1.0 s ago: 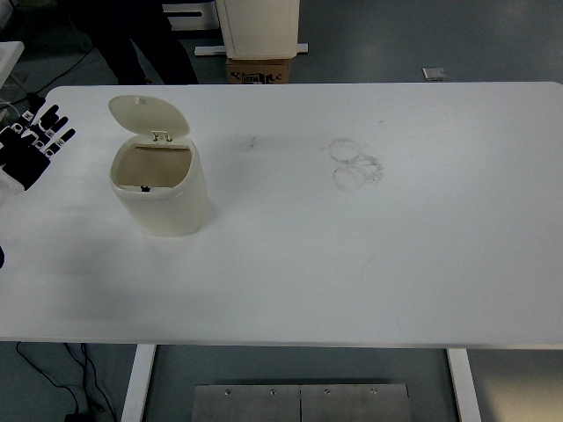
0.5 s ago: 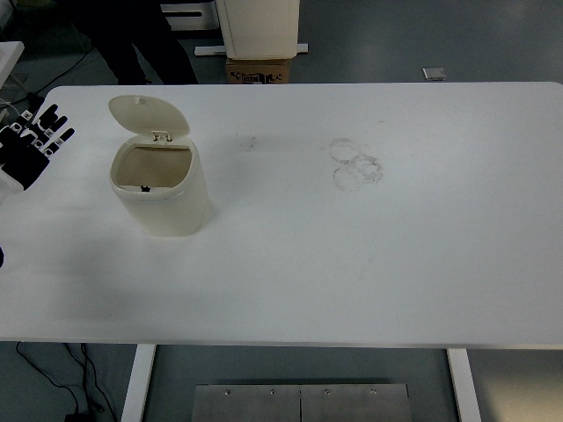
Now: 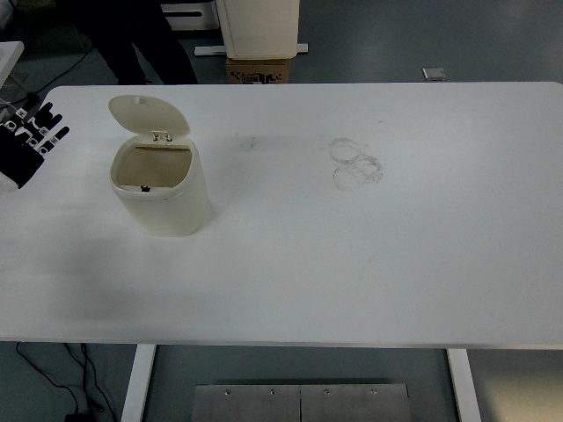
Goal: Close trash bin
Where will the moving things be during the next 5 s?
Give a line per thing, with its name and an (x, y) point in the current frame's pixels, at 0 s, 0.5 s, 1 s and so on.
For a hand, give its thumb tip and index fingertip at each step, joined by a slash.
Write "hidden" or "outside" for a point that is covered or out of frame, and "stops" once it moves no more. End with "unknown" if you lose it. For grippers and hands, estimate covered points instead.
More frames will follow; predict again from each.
cream trash bin lid: (150, 117) (150, 117) (150, 117) (150, 117) (150, 117) (150, 117) (149, 118) (149, 125) (150, 139) (152, 154) (154, 162)
black and white robot hand: (50, 113)/(38, 97) (41, 101)/(29, 83) (67, 79)/(51, 52) (108, 71)/(102, 22) (122, 95)/(135, 34) (129, 118)/(151, 51) (143, 136)/(172, 67) (140, 157)/(175, 92) (145, 178)/(183, 116) (142, 196)/(183, 134) (136, 211)/(177, 150)

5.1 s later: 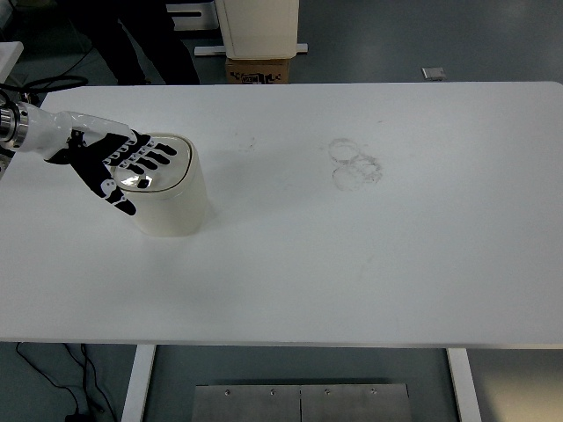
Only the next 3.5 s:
black and white robot hand: (135, 213)/(176, 153) (131, 214)/(173, 155) (138, 164)/(172, 102) (118, 121)/(130, 68) (96, 108)/(93, 68) (79, 108)/(67, 82) (63, 117)/(44, 95) (57, 129)/(37, 108)

